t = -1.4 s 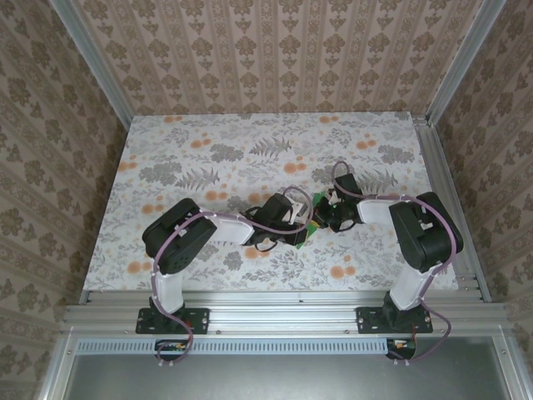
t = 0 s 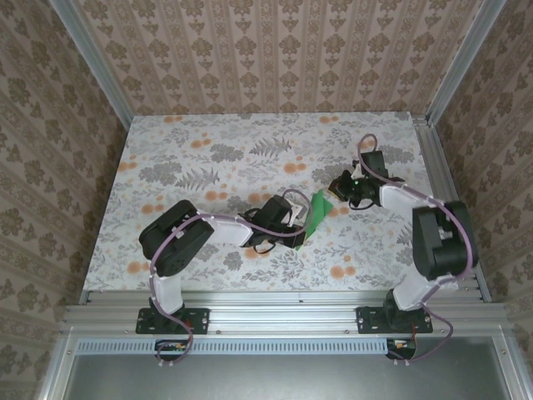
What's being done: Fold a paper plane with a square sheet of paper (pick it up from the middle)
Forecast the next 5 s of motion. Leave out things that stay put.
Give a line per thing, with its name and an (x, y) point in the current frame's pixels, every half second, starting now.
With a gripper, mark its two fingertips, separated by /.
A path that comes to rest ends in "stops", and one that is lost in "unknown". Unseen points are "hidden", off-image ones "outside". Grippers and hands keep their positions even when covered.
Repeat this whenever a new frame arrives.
green folded paper: (312, 217) (312, 218) (312, 218) (312, 219) (309, 222) (307, 226) (306, 227) stops
robot's left gripper: (302, 240)/(302, 240) (302, 240)/(302, 240) (302, 241)/(302, 241) (302, 241)/(302, 241) (301, 244)/(301, 244) (297, 247)/(302, 249) (289, 240)/(299, 244) (290, 239)/(300, 243) (291, 241)/(293, 241) stops
robot's right gripper: (328, 190)/(329, 191) (305, 217)/(305, 217) (309, 209)/(310, 209) (312, 204)/(312, 204) (323, 188)/(323, 188) (331, 192)/(334, 194) (331, 216)/(339, 222) (331, 221)/(340, 228) (325, 228)/(333, 236) (305, 231)/(313, 240) (298, 236)/(307, 245)

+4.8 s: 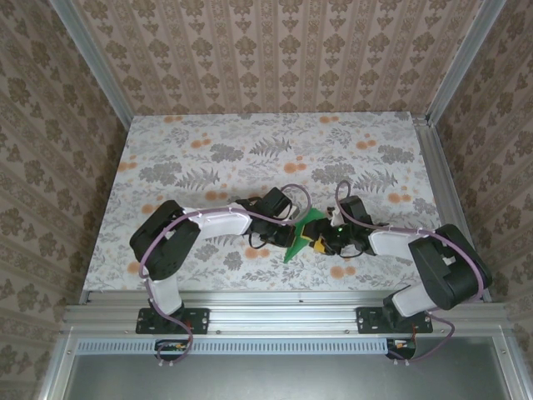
green folded paper: (305, 231) (305, 230) (303, 229) (301, 229) (299, 228) (296, 228) (289, 229) (288, 229) (289, 228) stops
robot's left gripper: (289, 243)/(290, 243) (290, 242)/(291, 242) (291, 243)/(292, 243) (290, 241)/(292, 241) (278, 234)/(286, 234) (253, 233)/(264, 233) (250, 237)/(260, 237) (249, 239)/(260, 239) (250, 233)/(262, 233) (234, 203)/(258, 212) (172, 196)/(202, 198)
robot's right gripper: (300, 236)/(309, 245) (296, 235)/(304, 244) (296, 238)/(301, 243) (297, 240)/(298, 240) (304, 232)/(305, 232) (298, 240)/(302, 240) (288, 239)/(293, 238) (289, 242)/(294, 241) (285, 239)/(297, 236) (303, 208)/(324, 205) (346, 192)/(375, 193)

